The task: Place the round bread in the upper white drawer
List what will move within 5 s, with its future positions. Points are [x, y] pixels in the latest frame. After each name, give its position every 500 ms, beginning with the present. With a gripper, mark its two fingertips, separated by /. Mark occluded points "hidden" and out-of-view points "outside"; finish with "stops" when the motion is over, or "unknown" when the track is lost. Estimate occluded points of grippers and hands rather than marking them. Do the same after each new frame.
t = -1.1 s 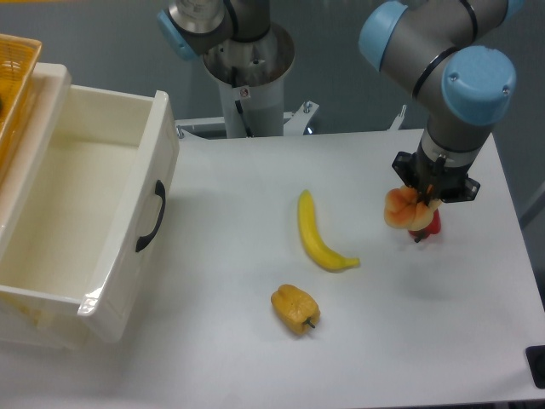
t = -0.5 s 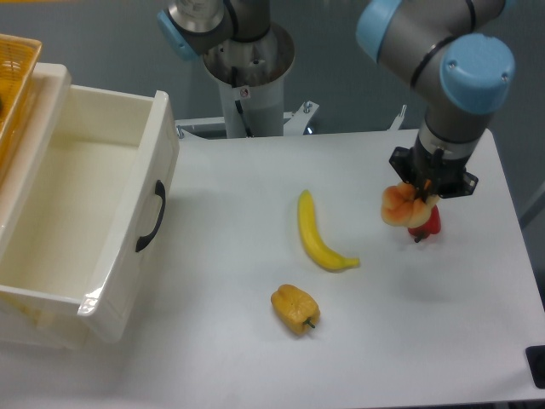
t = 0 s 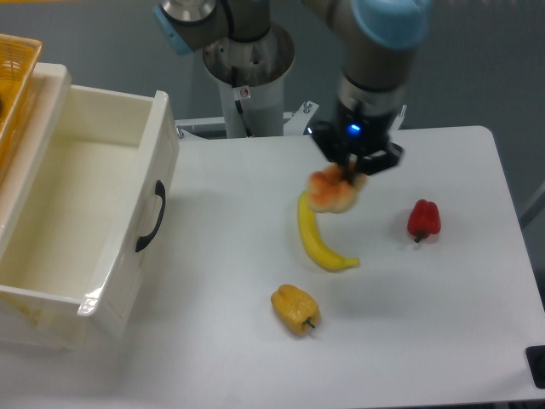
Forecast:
round bread: [335, 190] [238, 175] [162, 165] [123, 172] [92, 182] [102, 194] [102, 202] [102, 211] [102, 215] stops
gripper: [344, 181]/[344, 181] [250, 164]/[250, 164] [171, 151]/[171, 151] [126, 165]/[116, 160] [103, 177]/[67, 158] [101, 181]/[50, 156] [88, 198]/[41, 169] [114, 186]/[68, 163] [123, 195]/[80, 172] [248, 196]/[203, 173] [356, 201]/[309, 179]

